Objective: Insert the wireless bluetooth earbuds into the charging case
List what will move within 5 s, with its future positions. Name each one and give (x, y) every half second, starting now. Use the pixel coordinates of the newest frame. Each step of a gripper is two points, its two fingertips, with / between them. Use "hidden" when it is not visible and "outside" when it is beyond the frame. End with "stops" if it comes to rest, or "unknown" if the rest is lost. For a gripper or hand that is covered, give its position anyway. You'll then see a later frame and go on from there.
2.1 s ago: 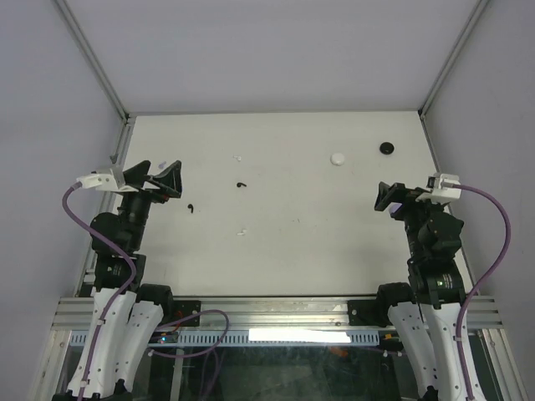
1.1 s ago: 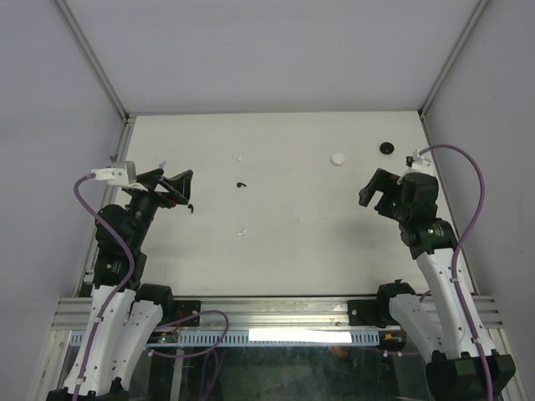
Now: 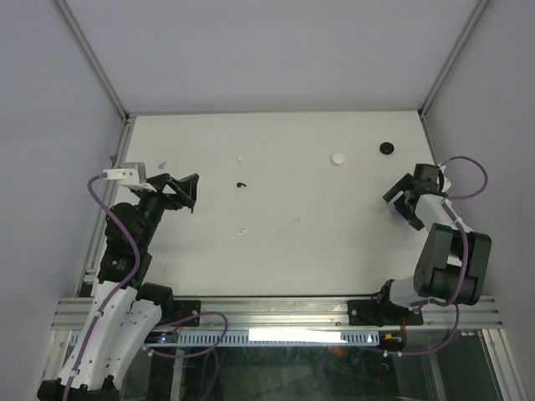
purple charging case: (396, 211) (395, 210) (394, 209) (395, 209) (394, 209) (385, 207) hidden hidden (278, 195) (273, 192) (273, 191)
robot's left gripper: (168, 174)/(196, 174) (170, 174)/(199, 174) (172, 174)/(201, 175) (173, 174)/(202, 176) (173, 174)/(201, 176) (174, 174)/(202, 177) (185, 177)/(212, 181) (214, 172)/(235, 176) (240, 183)/(255, 181) (256, 187)/(265, 184) (266, 192)/(272, 192)
robot's right gripper: (390, 203)/(411, 222) (385, 203)/(406, 219) (379, 203)/(401, 216) (387, 207)/(406, 218) (387, 207)/(403, 217) (381, 207)/(395, 213) (346, 197)/(361, 199) (310, 188)/(324, 183) (279, 202)/(290, 191) (270, 200)/(281, 188) (269, 200)/(279, 188)

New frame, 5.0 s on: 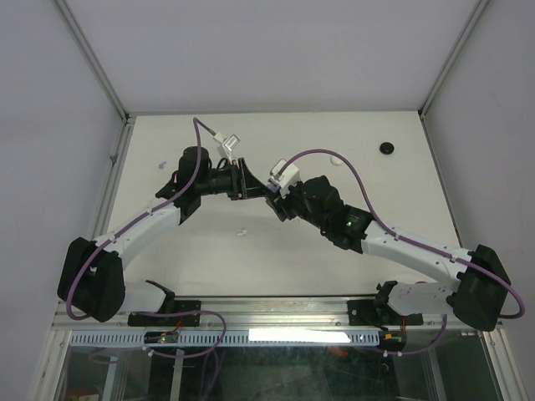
purple charging case: (273, 190) (270, 190) (266, 191) (261, 190) (265, 191) (268, 194) (268, 196) stops
robot's left gripper: (266, 193)/(272, 192) (269, 193)/(270, 193) (258, 191)/(260, 192) (258, 189)/(260, 192) (262, 190)/(263, 193) (265, 193)/(266, 196) (264, 193)/(265, 197) stops
robot's right gripper: (268, 200)/(279, 188) (261, 208)/(277, 187) (260, 208)/(278, 187) (270, 206)/(279, 188) (269, 205)/(275, 190) (266, 206)/(267, 197) (266, 205)/(267, 199) stops

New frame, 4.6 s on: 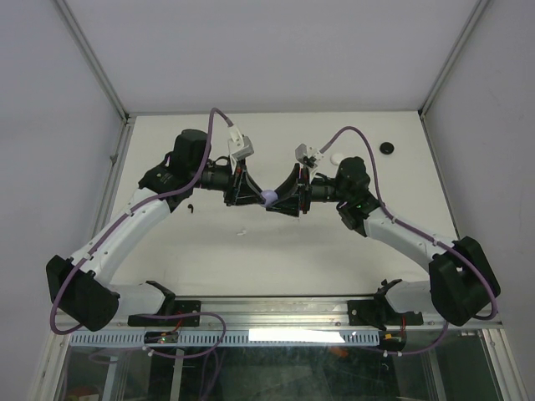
purple charging case: (268, 198) (268, 199) (267, 199) (267, 198) (268, 199) (274, 202) (283, 203) stops
purple earbud: hidden hidden hidden hidden hidden hidden hidden hidden hidden (143, 221) (161, 221)
robot's left gripper: (264, 197)/(265, 200) (264, 197)/(265, 201) (260, 190)/(266, 202) (257, 179)/(265, 189) (252, 176)/(263, 188) (215, 183)/(238, 185) (173, 202)/(193, 191) (142, 220)/(154, 207) (133, 226)/(144, 216) (138, 222)/(142, 218) (154, 221)/(158, 218)
robot's right gripper: (266, 207)/(266, 199) (266, 206)/(266, 201) (266, 207)/(266, 201) (266, 209)/(266, 204) (267, 208)/(267, 203) (273, 210)/(274, 205) (281, 212)/(283, 208) stops

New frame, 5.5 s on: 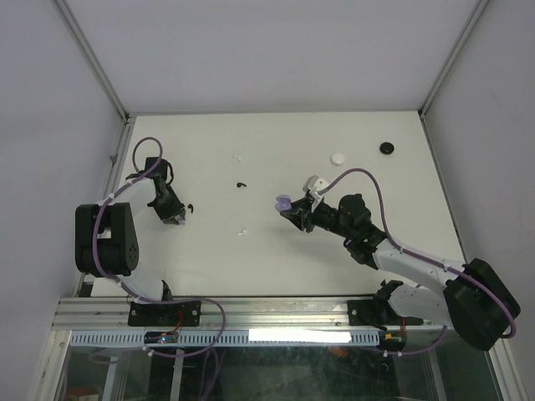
purple charging case: (283, 204) (283, 204) (283, 204) (281, 206) (280, 206) (278, 199) (278, 189) (278, 183) (279, 182) hidden hidden
robot's left gripper: (178, 222)/(183, 219) (175, 223)/(181, 220) (177, 221)/(183, 219) (179, 221)/(183, 220) (191, 199)/(195, 199) (218, 172)/(222, 173) (248, 169)/(252, 171) (261, 170)/(265, 172) (268, 172)/(272, 174) (271, 174)/(275, 176) (272, 175)/(276, 177)
robot's right gripper: (281, 211)/(284, 207) (281, 212)/(284, 207) (281, 212)/(284, 207) (280, 213)/(283, 208) (278, 218)/(280, 213) (276, 207)/(279, 202) (277, 193)/(280, 188) (275, 189)/(279, 184) stops

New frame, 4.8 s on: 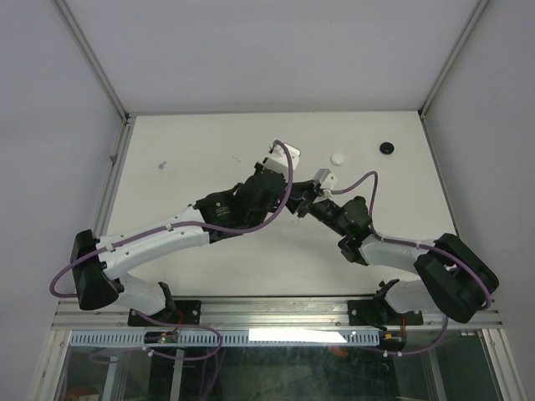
robot's left gripper: (272, 175)/(276, 177) (273, 178)/(277, 180) (275, 182)/(279, 185) (274, 185)/(282, 189) (268, 177)/(287, 185) (258, 169)/(286, 177) (255, 174)/(284, 183) (253, 177)/(282, 185) (248, 180)/(276, 188) (249, 182)/(277, 190) (256, 179)/(284, 187)

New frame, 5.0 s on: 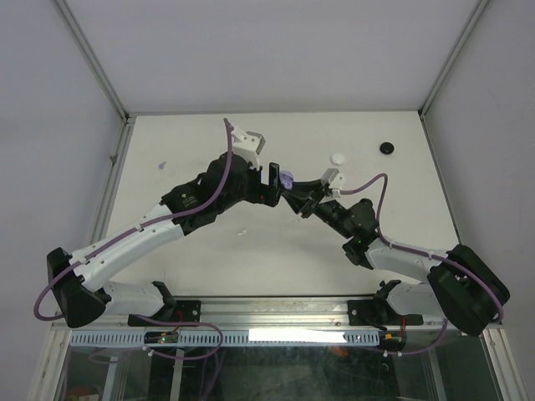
purple charging case: (285, 180) (284, 180) (284, 180) (288, 184) (293, 188) (295, 190) (295, 190) (296, 190) (297, 190) (300, 191) (303, 195)
purple earbud: (285, 182) (284, 182) (284, 183) (288, 186) (292, 191) (294, 193) (294, 193) (295, 193) (296, 193) (299, 193) (302, 198)
robot's left gripper: (256, 179)/(284, 187) (247, 175)/(276, 182) (241, 174)/(270, 180) (203, 173)/(231, 172) (160, 181)/(184, 173) (154, 172)/(168, 166) (154, 166)/(162, 163) (158, 167)/(163, 165) (163, 169)/(166, 168) (194, 178)/(198, 177) (229, 206)/(233, 207)
robot's right gripper: (279, 187)/(283, 182) (279, 187)/(283, 182) (279, 187)/(283, 182) (284, 190)/(288, 186) (290, 196)/(294, 192) (292, 197)/(296, 192) (292, 197)/(296, 192) (292, 197)/(297, 193) (293, 196)/(297, 192) (297, 197)/(301, 193) (299, 203)/(304, 199)

